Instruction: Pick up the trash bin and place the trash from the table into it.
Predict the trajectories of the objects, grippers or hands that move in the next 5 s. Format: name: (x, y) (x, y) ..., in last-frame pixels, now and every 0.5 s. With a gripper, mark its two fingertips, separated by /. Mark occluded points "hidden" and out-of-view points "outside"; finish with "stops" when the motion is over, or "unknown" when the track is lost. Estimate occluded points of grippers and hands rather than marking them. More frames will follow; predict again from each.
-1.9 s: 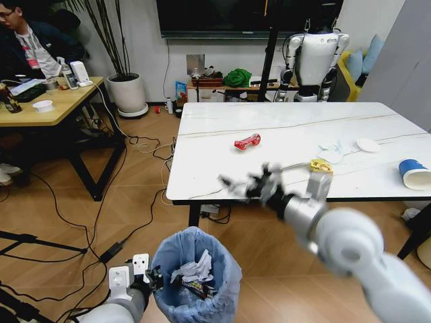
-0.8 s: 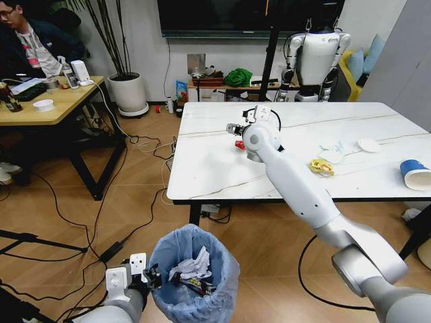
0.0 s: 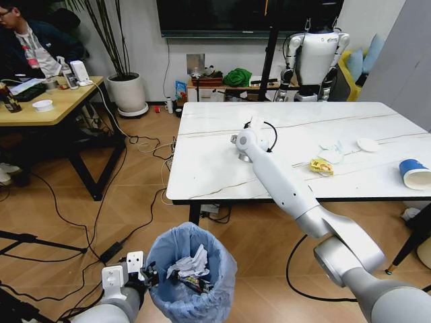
crushed red can: hidden hidden hidden (253, 132) (230, 143) (196, 202) (184, 238) (172, 269) stops
robot's right gripper: (258, 146)/(238, 140) (252, 145)/(240, 141) (252, 144)/(243, 141) (253, 135)/(242, 131) (226, 151)/(214, 151) (190, 216)/(176, 225) (184, 246)/(171, 254) (195, 236)/(169, 251) (242, 166)/(216, 169) (300, 145)/(273, 145) (316, 159)/(288, 158)

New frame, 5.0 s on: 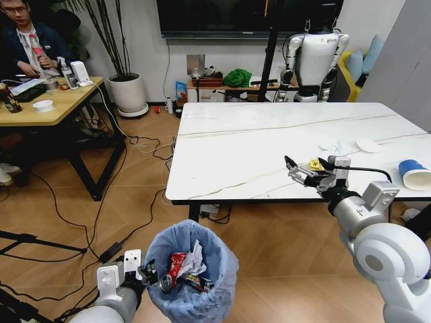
trash bin with blue liner: (192, 273) (193, 274) (193, 274) (193, 275) (193, 275) (194, 276) (200, 279) (199, 278) (199, 276) (198, 274) (196, 273)
crushed red can: (173, 271) (173, 273) (173, 274) (173, 275) (173, 275) (174, 276) (181, 279) (179, 277) (179, 274) stops
yellow snack wrapper: (321, 167) (309, 167) (294, 167) (276, 167) (258, 168) (251, 168) (251, 168) (251, 168) (249, 167) (244, 171) (234, 185)
pale blue face mask: (331, 152) (320, 152) (307, 153) (291, 153) (275, 153) (269, 153) stops
blue paper cup: (416, 175) (405, 175) (389, 175) (371, 175) (352, 176) (345, 176) stops
white round lid: (368, 145) (358, 145) (345, 145) (330, 145) (315, 146) (309, 146) stops
robot's left gripper: (153, 261)/(153, 261) (153, 263)/(154, 263) (153, 264)/(154, 264) (153, 265)/(153, 265) (154, 265)/(154, 265) (154, 266)/(154, 266) (163, 268)/(164, 268) (161, 266)/(161, 266) (160, 263)/(160, 263) (160, 262)/(161, 262) (157, 260)/(158, 260)
robot's right gripper: (316, 159)/(288, 158) (321, 162)/(292, 161) (324, 162)/(294, 161) (325, 162)/(296, 161) (323, 164)/(294, 162) (303, 161)/(277, 161) (280, 166)/(256, 167) (267, 168)/(245, 170) (263, 172)/(248, 173) (257, 172)/(255, 172) (259, 164)/(259, 164)

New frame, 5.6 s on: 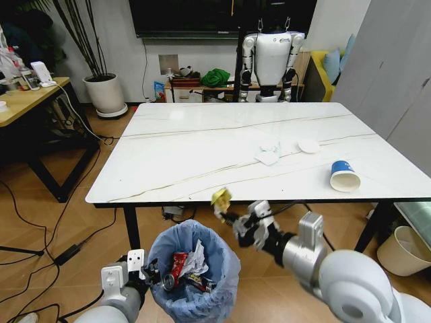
yellow snack wrapper: (221, 201) (204, 232) (193, 269) (190, 281) (190, 285) (190, 286) (189, 285) (188, 283) (187, 282) (186, 281) (184, 279)
pale blue face mask: (269, 153) (269, 153) (269, 153) (269, 153) (269, 153) (269, 153) (269, 153) (269, 152) (262, 144) (236, 156) (214, 192)
robot's left gripper: (156, 260)/(156, 260) (156, 260)/(156, 260) (156, 257)/(156, 257) (157, 259)/(157, 259) (158, 259)/(158, 259) (159, 259)/(159, 259) (158, 256)/(158, 256) (157, 255)/(158, 255) (157, 254)/(157, 254) (155, 254)/(155, 254) (152, 252)/(152, 252)
robot's right gripper: (222, 214)/(222, 214) (207, 245)/(207, 245) (214, 224)/(200, 237) (267, 157)/(244, 162) (285, 150)/(263, 149) (287, 156)/(267, 155) (282, 157)/(272, 156) (275, 157)/(275, 157) (272, 144)/(272, 144) (239, 158)/(239, 158) (223, 188)/(223, 188)

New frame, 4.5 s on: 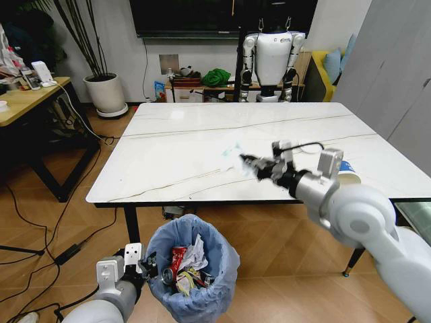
pale blue face mask: (236, 156) (214, 192) (207, 225) (199, 245) (196, 257) (194, 269) (193, 272) (192, 274) stops
blue paper cup: (345, 176) (345, 176) (345, 176) (345, 176) (345, 176) (345, 176) (338, 176) (330, 177) (322, 177) (306, 177) (285, 178)
white round lid: (309, 146) (309, 146) (309, 146) (309, 146) (309, 146) (309, 146) (304, 146) (298, 146) (291, 146) (279, 146) (262, 147)
robot's right gripper: (239, 158)/(239, 158) (223, 188)/(223, 188) (217, 224)/(217, 224) (208, 242)/(208, 242) (215, 232)/(203, 242) (246, 199)/(220, 212) (305, 167)/(275, 174) (322, 181)/(291, 182) (328, 181)/(297, 181) stops

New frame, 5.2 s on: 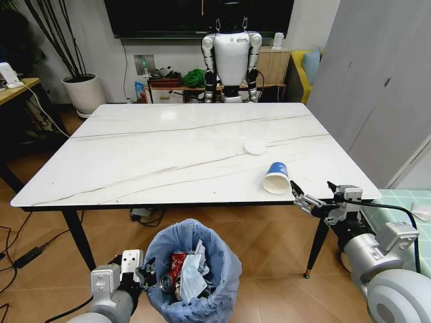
crushed red can: (174, 271) (172, 271) (170, 270) (168, 269) (168, 268) stops
blue paper cup: (277, 178) (278, 177) (280, 176) (281, 175) (284, 174) (283, 173) (281, 172) (279, 170) (272, 167) (244, 175) (218, 216)
robot's left gripper: (153, 260)/(154, 260) (154, 260)/(154, 260) (150, 259)/(150, 258) (148, 258)/(148, 258) (148, 257)/(148, 257) stops
robot's right gripper: (325, 182)/(294, 182) (310, 179)/(281, 181) (299, 175)/(274, 175) (296, 175)/(275, 176) (297, 175)/(274, 175) (294, 174)/(276, 175) (295, 174)/(278, 175) (291, 173)/(286, 173) (286, 165)/(286, 165) (262, 169)/(262, 169) (230, 213)/(230, 213)

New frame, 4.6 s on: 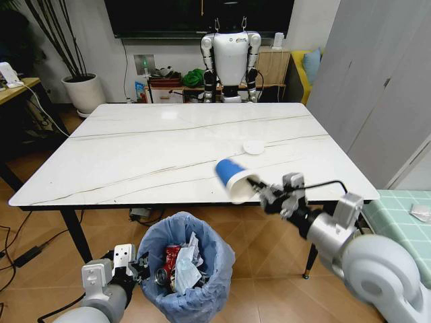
blue paper cup: (236, 180) (213, 225) (206, 247) (192, 264) (178, 270) (176, 270) (176, 270) (175, 268) stops
robot's left gripper: (147, 254)/(147, 254) (151, 255)/(151, 255) (153, 255)/(153, 255) (156, 256)/(156, 256) (154, 258)/(154, 258) (154, 257)/(154, 257) (152, 256)/(152, 256) (154, 256)/(154, 256) stops
robot's right gripper: (249, 180)/(249, 180) (228, 219)/(228, 220) (218, 238)/(218, 238) (222, 234)/(211, 245) (255, 175)/(230, 186) (276, 144)/(253, 144) (272, 145)/(251, 144) (276, 145)/(256, 144) (271, 146)/(253, 145) (270, 149)/(256, 148) (267, 149)/(260, 149)

